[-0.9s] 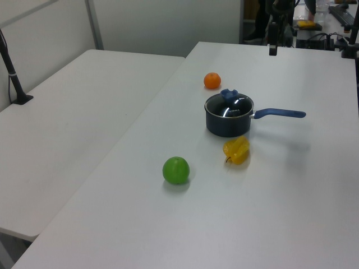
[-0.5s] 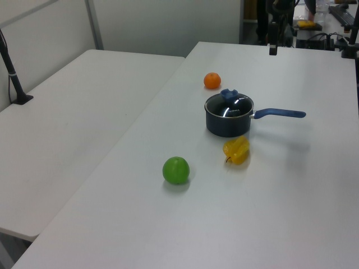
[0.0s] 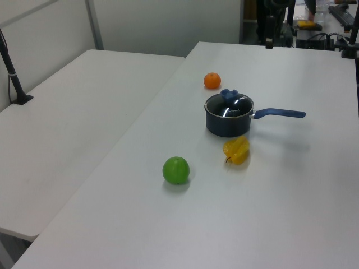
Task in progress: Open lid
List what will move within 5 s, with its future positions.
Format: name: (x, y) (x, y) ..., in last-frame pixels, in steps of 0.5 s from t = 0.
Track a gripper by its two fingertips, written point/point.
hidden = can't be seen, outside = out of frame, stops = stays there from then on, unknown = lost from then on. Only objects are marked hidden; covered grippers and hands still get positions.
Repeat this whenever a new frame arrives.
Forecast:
glass lid with blue knob: (229, 104) (229, 104) (229, 104) (229, 104) (229, 104) (229, 104) (230, 103) (239, 83) (261, 76) (270, 94) (268, 102)
gripper: (277, 37)/(270, 48) (253, 51)/(245, 60) (236, 77)/(229, 88) (235, 84)/(229, 95) (233, 89)/(227, 99) (232, 93)/(227, 101) (232, 93)/(227, 100) (241, 72)/(237, 79) (266, 58)/(262, 65) (273, 84)/(269, 91) (269, 91)/(266, 99)

